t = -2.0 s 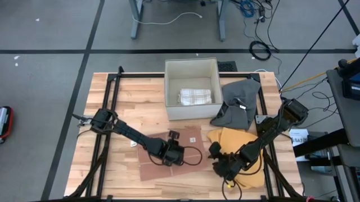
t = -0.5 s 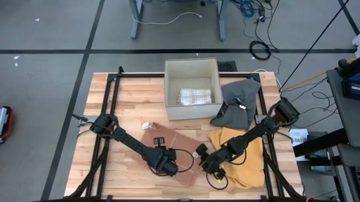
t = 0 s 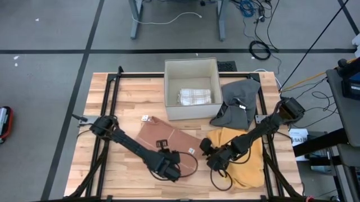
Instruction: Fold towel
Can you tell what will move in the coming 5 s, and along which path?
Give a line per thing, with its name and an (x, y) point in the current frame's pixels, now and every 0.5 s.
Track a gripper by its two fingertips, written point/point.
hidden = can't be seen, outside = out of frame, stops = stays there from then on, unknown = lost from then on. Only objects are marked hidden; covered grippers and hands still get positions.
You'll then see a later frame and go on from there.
terracotta checked towel: (167, 150) (166, 150) (166, 150) (166, 150) (166, 149) (175, 150) (179, 155) (178, 159) (178, 159) (177, 159) (176, 156)
robot's left gripper: (168, 152)/(168, 156) (183, 173)/(183, 178) (185, 173)/(186, 184) (185, 172)/(186, 182) (184, 177)/(184, 177) (188, 185)/(188, 185) (186, 190)/(186, 191) (186, 191)/(186, 192) (184, 180)/(184, 181) (185, 176)/(185, 176) (184, 169)/(184, 169)
robot's right gripper: (206, 158)/(202, 155) (203, 153)/(197, 148) (201, 151)/(196, 147) (199, 151)/(196, 148) (199, 148)/(199, 148) (209, 155)/(208, 155) (213, 160)/(211, 159) (212, 169)/(207, 165) (215, 175)/(210, 171) (212, 183)/(205, 176) (208, 177)/(202, 170)

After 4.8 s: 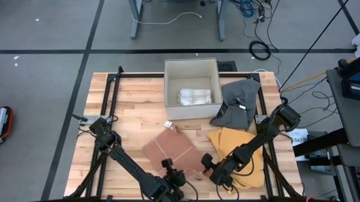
terracotta checked towel: (177, 157) (176, 155) (175, 153) (176, 154) (176, 155) (177, 156) (175, 156) (172, 154) (168, 154) stops
robot's left gripper: (183, 171)/(184, 171) (185, 166)/(185, 167) (188, 167)/(188, 168) (185, 173)/(185, 173) (180, 180)/(180, 181) (178, 185)/(178, 185) (174, 186)/(175, 187) (169, 181)/(170, 182) (163, 179)/(164, 179) (160, 176)/(160, 176) (162, 174)/(163, 174)
robot's right gripper: (210, 180)/(203, 173) (205, 174)/(200, 166) (203, 170)/(200, 162) (204, 166)/(203, 162) (208, 170)/(207, 170) (205, 165)/(205, 165) (204, 164)/(203, 164) (201, 158)/(200, 158) (195, 151)/(193, 150) (195, 146)/(191, 142) (195, 159)/(190, 155)

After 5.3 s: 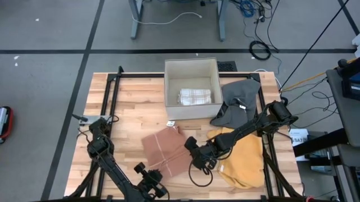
robot's left gripper: (158, 170)/(158, 170) (158, 169)/(158, 169) (158, 169)/(159, 169) (158, 169)/(159, 169) (156, 165)/(157, 165) (154, 166)/(154, 167) (151, 162)/(155, 166) (150, 167)/(154, 171) (154, 169)/(157, 174) (155, 150)/(159, 154) (174, 154)/(176, 159)
robot's right gripper: (194, 159)/(190, 155) (188, 157)/(185, 152) (188, 154)/(185, 151) (190, 152)/(190, 151) (183, 141)/(183, 141) (184, 143)/(183, 142) (184, 142)/(182, 139) (187, 147)/(184, 143) (178, 147)/(176, 144) (179, 143)/(176, 139) (181, 145)/(179, 141)

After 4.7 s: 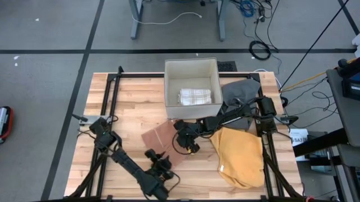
terracotta checked towel: (166, 148) (169, 147) (175, 153) (182, 159) (184, 161) stops
robot's left gripper: (165, 151)/(168, 155) (175, 154)/(177, 159) (180, 149)/(182, 154) (192, 157)/(192, 161) (199, 159)/(199, 164) (208, 161)/(207, 165) (212, 154)/(210, 159) (200, 137)/(199, 143) (188, 135)/(185, 142) (166, 123)/(163, 130) (146, 114)/(144, 122)
robot's right gripper: (179, 144)/(176, 140) (186, 145)/(184, 142) (196, 155)/(194, 153) (198, 158)/(196, 156) (198, 157)/(195, 155) (202, 148)/(200, 145) (220, 130)/(218, 127) (239, 124)/(238, 120) (253, 130)/(251, 126) (264, 129)/(261, 125) (261, 130)/(259, 126)

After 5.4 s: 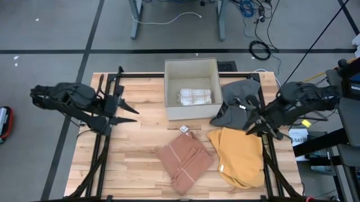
terracotta checked towel: (186, 162) (186, 162) (186, 162) (186, 162) (186, 162) (186, 162) (187, 161) (188, 158) (188, 156) stops
robot's left gripper: (141, 115)/(138, 122) (161, 134)/(159, 141) (173, 149)/(171, 154) (180, 153)/(178, 158) (180, 154)/(179, 159) (181, 152)/(179, 157) stops
robot's right gripper: (246, 134)/(243, 131) (225, 141)/(223, 139) (211, 150)/(207, 145) (201, 156)/(196, 151) (195, 156)/(191, 151) (197, 158)/(193, 154) (197, 157)/(196, 156) (199, 150)/(199, 150) (198, 145)/(198, 144) (196, 143)/(196, 142) (195, 142)/(194, 139)

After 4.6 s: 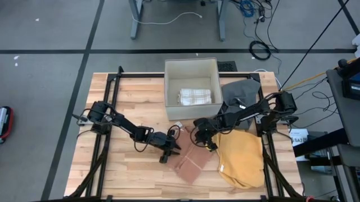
terracotta checked towel: (187, 154) (187, 153) (185, 153) (184, 153) (185, 153) (186, 153) (187, 155) (189, 157) (184, 158) (179, 157) (178, 155)
robot's left gripper: (180, 151)/(178, 156) (180, 151)/(178, 156) (179, 150)/(178, 155) (178, 146)/(177, 151) (186, 154)/(184, 160) (189, 160)/(188, 165) (189, 161)/(187, 166) (186, 167)/(183, 172) (183, 176)/(180, 181) (180, 180)/(176, 186) (181, 175)/(176, 183)
robot's right gripper: (196, 141)/(196, 141) (196, 141)/(194, 137) (202, 150)/(199, 145) (208, 155)/(204, 150) (211, 153)/(207, 149) (208, 149)/(207, 148) (207, 158)/(207, 158) (211, 158)/(211, 158) (207, 161)/(207, 160) (202, 160)/(202, 160) (200, 160)/(200, 160)

